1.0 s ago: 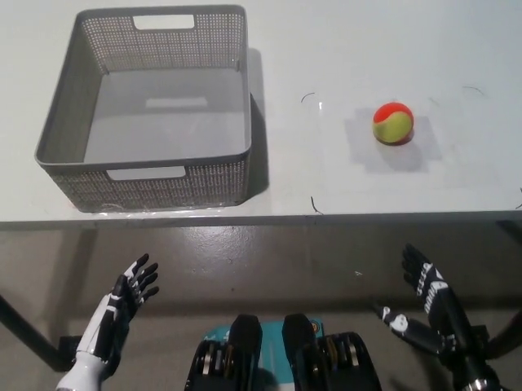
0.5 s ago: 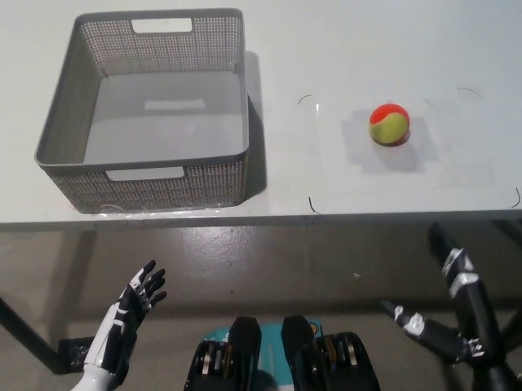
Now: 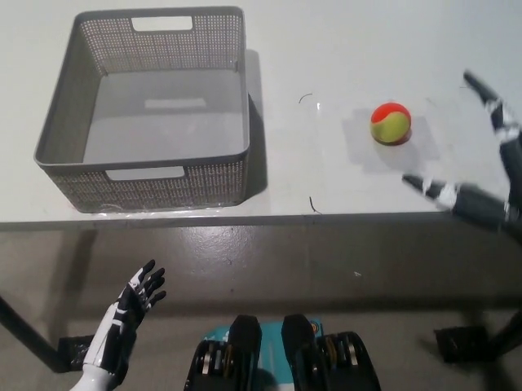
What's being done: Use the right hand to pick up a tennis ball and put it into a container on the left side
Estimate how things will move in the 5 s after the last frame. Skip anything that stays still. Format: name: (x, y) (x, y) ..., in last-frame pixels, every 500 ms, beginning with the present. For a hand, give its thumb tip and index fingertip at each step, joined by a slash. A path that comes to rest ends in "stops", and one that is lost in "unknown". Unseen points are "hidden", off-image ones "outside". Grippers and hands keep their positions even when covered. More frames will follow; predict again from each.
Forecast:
orange and yellow tennis ball: (393, 122) (393, 122) (393, 122) (393, 122) (393, 122) (393, 122) (393, 122) (393, 122) (394, 115) (395, 86) (369, 16)
left robot hand: (129, 285)/(154, 261) (125, 282)/(150, 257) (123, 283)/(147, 258) (121, 282)/(145, 257) (122, 281)/(147, 257) (122, 281)/(147, 257) (121, 279)/(146, 255) (118, 278)/(145, 253) stops
right robot hand: (403, 177)/(466, 73) (383, 42)/(447, 0) (377, 46)/(421, 4) (372, 80)/(406, 30) (357, 119)/(388, 72) (361, 134)/(390, 86) (359, 138)/(388, 94) (360, 144)/(389, 100) (381, 133)/(401, 94) (378, 100)/(406, 66) (351, 26)/(386, 0)

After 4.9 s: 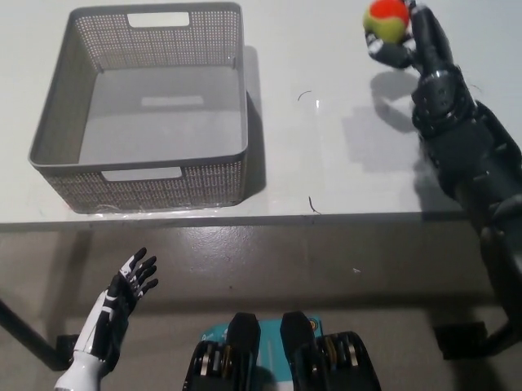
orange and yellow tennis ball: (387, 20) (300, 0) (166, 7) (143, 35) (190, 112) (220, 100) (220, 97) (222, 98) stops
left robot hand: (118, 274)/(145, 248) (118, 277)/(145, 252) (126, 279)/(152, 255) (129, 274)/(154, 251) (130, 270)/(156, 247) (131, 267)/(157, 244) (131, 268)/(157, 245) (130, 282)/(156, 260) (127, 304)/(152, 281) (120, 309)/(146, 285) (118, 310)/(143, 286)
right robot hand: (368, 33)/(404, 0) (282, 2)/(315, 0) (153, 29)/(179, 0) (130, 58)/(150, 1) (146, 93)/(161, 23) (163, 92)/(182, 20) (211, 47)/(251, 3) (302, 143)/(347, 66) (360, 260)/(408, 181) (365, 312)/(409, 242) (365, 333)/(406, 265)

